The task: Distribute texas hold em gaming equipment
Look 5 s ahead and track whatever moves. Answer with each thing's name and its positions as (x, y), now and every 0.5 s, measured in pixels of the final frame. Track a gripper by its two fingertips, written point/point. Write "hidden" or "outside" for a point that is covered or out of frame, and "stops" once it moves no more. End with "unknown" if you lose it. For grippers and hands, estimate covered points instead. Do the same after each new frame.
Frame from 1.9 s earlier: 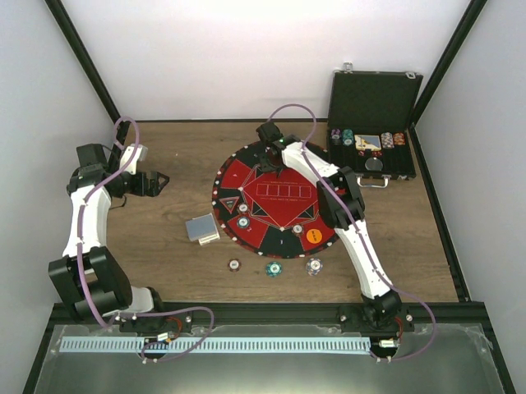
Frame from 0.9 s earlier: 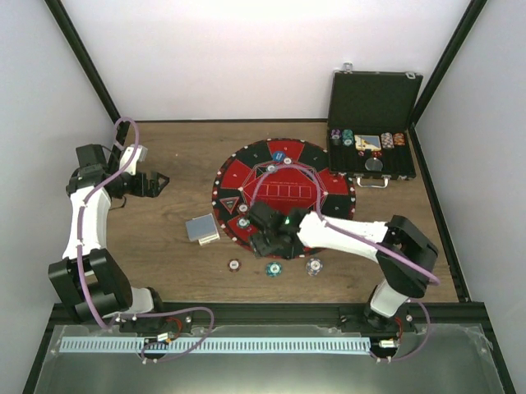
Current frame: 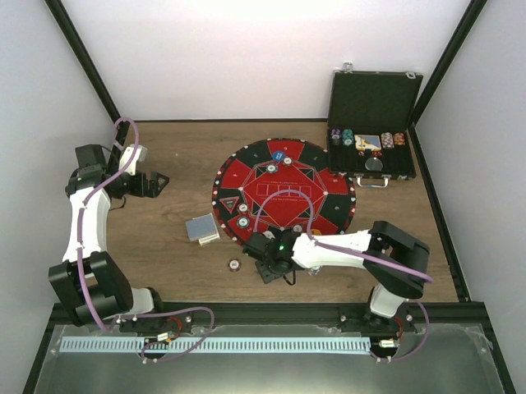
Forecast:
robot's right gripper: (264, 272)/(278, 266) (263, 269)/(275, 264) (263, 270)/(276, 264) (265, 271)/(276, 265) (268, 253)/(280, 248) (303, 210)/(315, 209) (305, 219)/(316, 218) (302, 218)/(320, 216) (297, 247)/(321, 246) (302, 260)/(323, 259) (305, 262)/(320, 262)

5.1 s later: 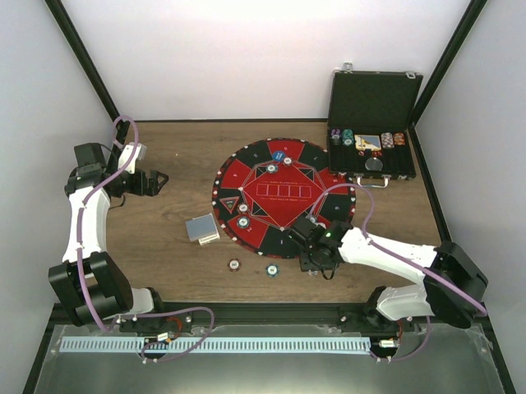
robot's right gripper: (305, 263)/(320, 262) (307, 265)/(320, 264) (305, 259)/(318, 258) (267, 221)/(280, 219) (252, 205)/(263, 202) (246, 198)/(257, 195) (243, 190)/(260, 185) (280, 216)/(303, 211) (300, 262)/(324, 259) (302, 266)/(322, 264) (304, 267)/(320, 265)

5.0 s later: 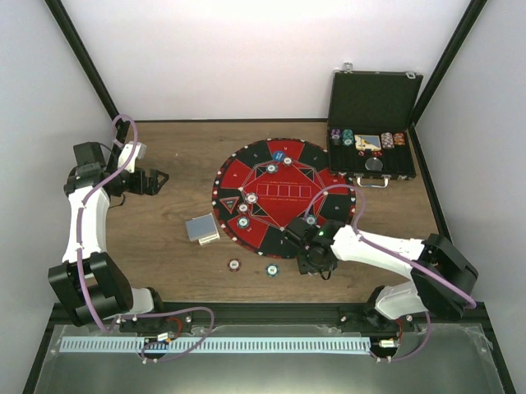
robot's right gripper: (304, 267)/(319, 265) (306, 267)/(319, 265) (297, 229)/(310, 228) (289, 163)/(300, 163) (300, 165)/(310, 164) (299, 162)/(309, 162) (298, 158)/(316, 158) (300, 225)/(323, 223) (300, 260)/(324, 259) (306, 268)/(324, 268) (307, 267)/(321, 267)

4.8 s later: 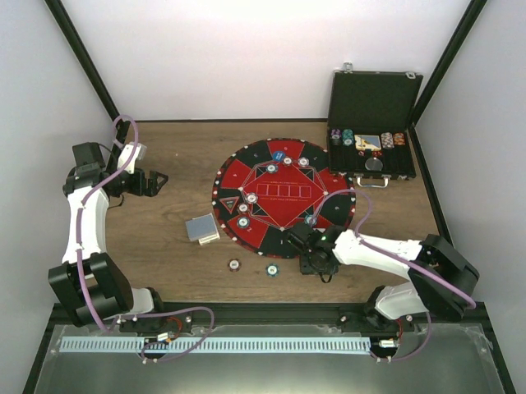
robot's left gripper: (143, 171)/(167, 178) (143, 171)/(167, 178) (143, 172)/(167, 178) (143, 173)/(167, 180) (142, 176)/(166, 186) (154, 198)/(172, 217) (174, 213)/(185, 236) (189, 218)/(196, 244) stops
robot's right gripper: (307, 267)/(320, 267) (306, 267)/(321, 267) (307, 267)/(320, 267) (306, 236)/(319, 237) (326, 216)/(339, 218) (320, 217)/(332, 219) (316, 207)/(336, 211) (289, 209)/(313, 212) (284, 211)/(307, 213) (282, 208)/(305, 210) (281, 207)/(304, 209)

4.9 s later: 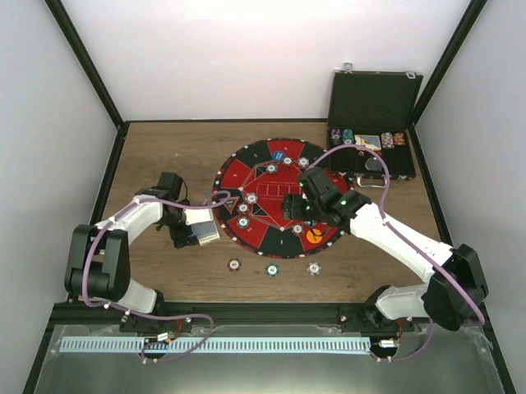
deck of blue-backed cards: (201, 227) (201, 227) (201, 227) (202, 228) (204, 229) (205, 229) (204, 225) (204, 221) (212, 219) (219, 222) (223, 223)
robot's left gripper: (191, 217)/(196, 243) (191, 219)/(196, 245) (191, 221)/(196, 246) (193, 222)/(197, 245) (194, 225)/(197, 244) (195, 227)/(197, 243) (195, 224)/(197, 241) (193, 218)/(196, 235) (203, 217)/(204, 235) (212, 218)/(212, 236) (216, 218)/(216, 237)
robot's right gripper: (281, 207)/(304, 209) (282, 207)/(304, 209) (282, 208)/(304, 210) (281, 208)/(303, 210) (280, 210)/(302, 211) (280, 212)/(301, 214) (275, 213)/(296, 215) (260, 217)/(278, 219) (239, 218)/(252, 223) (226, 225)/(237, 231) (216, 226)/(222, 230)

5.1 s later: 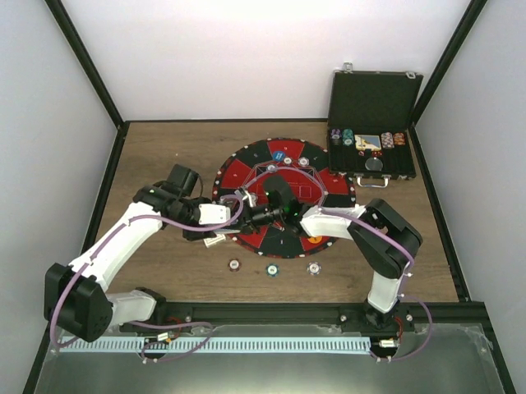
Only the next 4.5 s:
deck of blue-backed cards: (224, 223) (222, 226) (221, 228) (219, 229) (218, 231) (218, 231) (215, 228) (204, 227) (192, 229) (192, 226)
blue-backed playing card: hidden hidden hidden hidden hidden (223, 233) (222, 232) (222, 239) (223, 247) (229, 257)
robot's left gripper: (215, 216)/(215, 235) (217, 208)/(217, 239) (222, 217)/(221, 244) (221, 220)/(220, 242) (219, 222)/(217, 243) (216, 223)/(214, 244) (213, 220)/(213, 241) (195, 222)/(198, 242) (188, 222)/(191, 241) (188, 219)/(192, 239)
robot's right gripper: (218, 227)/(220, 228) (216, 229)/(218, 231) (214, 234)/(216, 236) (213, 234)/(215, 235) (212, 234)/(215, 237) (213, 229)/(220, 235) (210, 228)/(217, 235) (214, 231)/(225, 238) (205, 247)/(223, 248) (215, 255)/(236, 252)

